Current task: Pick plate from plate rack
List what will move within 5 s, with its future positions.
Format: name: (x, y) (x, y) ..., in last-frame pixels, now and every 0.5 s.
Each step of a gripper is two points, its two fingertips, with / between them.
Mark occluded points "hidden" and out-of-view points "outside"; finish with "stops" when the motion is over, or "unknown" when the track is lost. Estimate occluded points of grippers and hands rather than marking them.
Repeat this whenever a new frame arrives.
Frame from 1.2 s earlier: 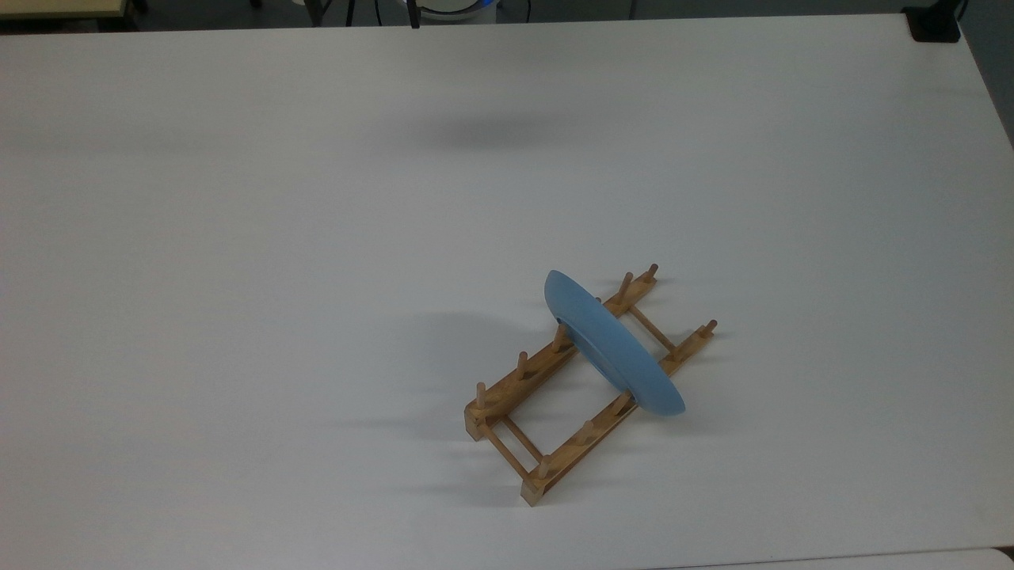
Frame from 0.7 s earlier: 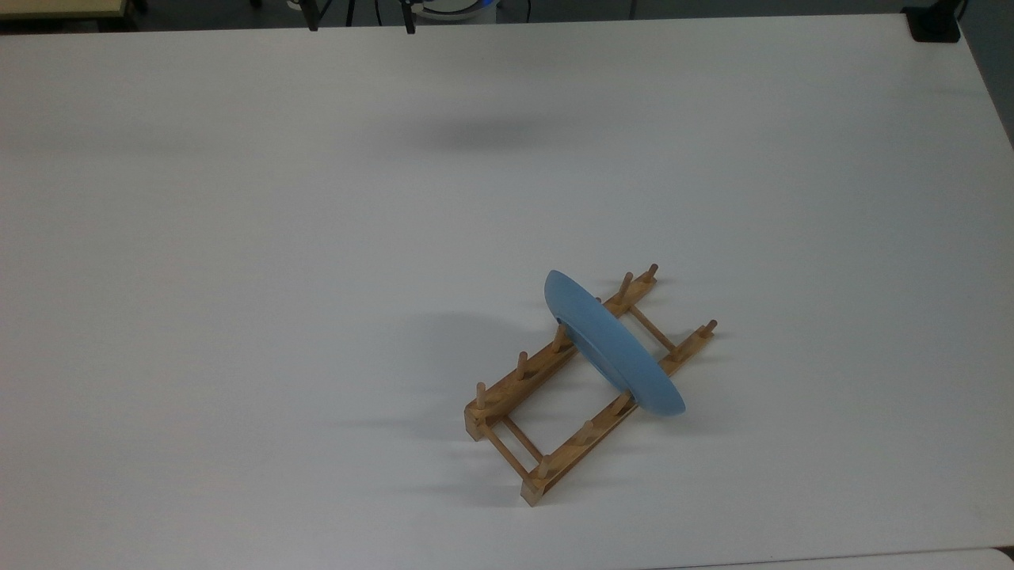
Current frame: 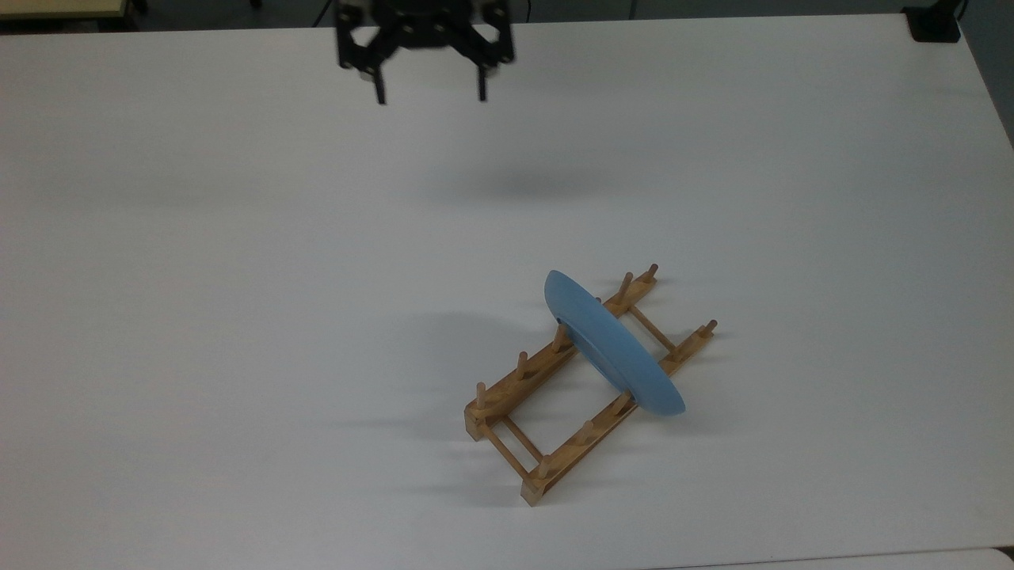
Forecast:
blue plate: (613, 344) (613, 344) (613, 344) (613, 344) (613, 344) (616, 346) (624, 348) (634, 329) (609, 312) (570, 266) (525, 203)
gripper: (385, 97)/(476, 96) (468, 150)/(557, 163) (543, 202)/(620, 237) (547, 248)/(610, 277) (549, 267)/(597, 289) (559, 283)/(585, 295) (565, 289)/(569, 291) (562, 266)/(566, 269) (520, 246)/(524, 248) (499, 226)/(504, 227) (428, 191)/(433, 191)

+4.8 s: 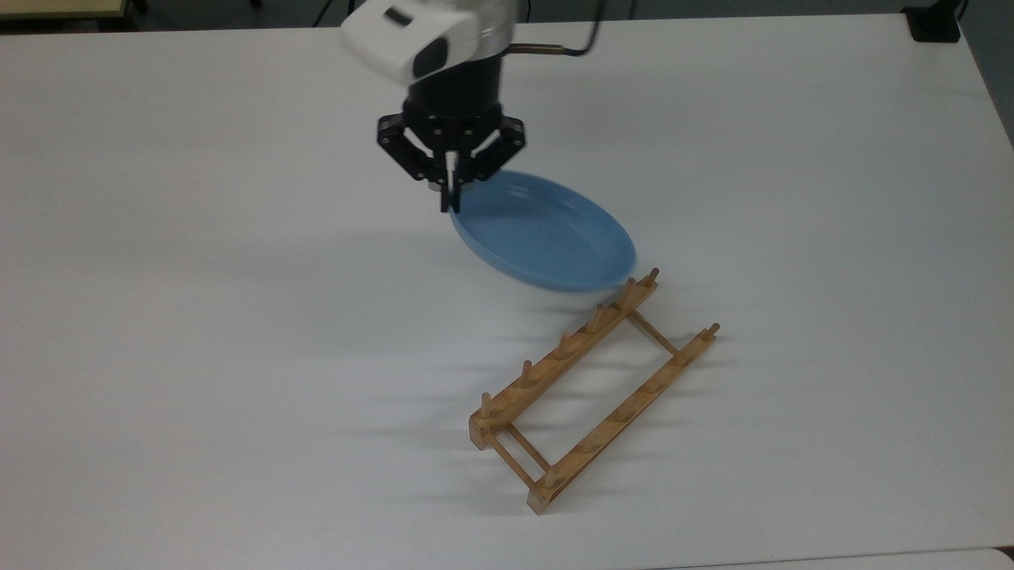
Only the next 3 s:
blue plate: (543, 231) (494, 157) (485, 161) (484, 171) stops
gripper: (449, 209)/(454, 209) (409, 174)/(413, 173) (414, 194)/(417, 192) (418, 207)/(421, 205) (405, 216)/(433, 200) (356, 160)/(434, 148) (320, 56)/(407, 63)

